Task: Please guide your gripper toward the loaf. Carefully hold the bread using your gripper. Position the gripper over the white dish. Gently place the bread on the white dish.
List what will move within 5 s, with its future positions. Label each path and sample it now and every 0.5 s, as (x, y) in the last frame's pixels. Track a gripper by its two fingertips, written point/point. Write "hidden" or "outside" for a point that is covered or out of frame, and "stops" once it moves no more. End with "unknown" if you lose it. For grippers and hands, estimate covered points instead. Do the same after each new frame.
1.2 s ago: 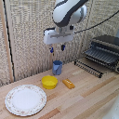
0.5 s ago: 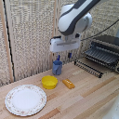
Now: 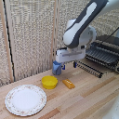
golden bread loaf: (69, 84) (69, 84) (69, 84) (69, 84) (69, 84) (70, 78) (70, 69) (67, 61) (56, 64) (45, 71) (34, 80)
gripper: (75, 66)/(66, 68) (76, 74)/(66, 76) (76, 80)/(67, 82) (77, 83)/(67, 85) (76, 84)/(68, 86) (75, 83)/(69, 84) (75, 69)/(69, 70) (72, 61)/(66, 62) (61, 63)/(54, 65) (47, 69)/(40, 71) (31, 78)/(23, 80)

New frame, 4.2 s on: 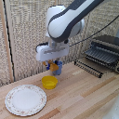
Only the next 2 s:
golden bread loaf: (51, 66) (40, 75) (29, 84) (26, 92) (27, 97)
gripper: (56, 65)/(49, 67) (41, 72)/(33, 74) (28, 83)/(19, 85) (30, 95)/(21, 98) (29, 99)/(21, 102)

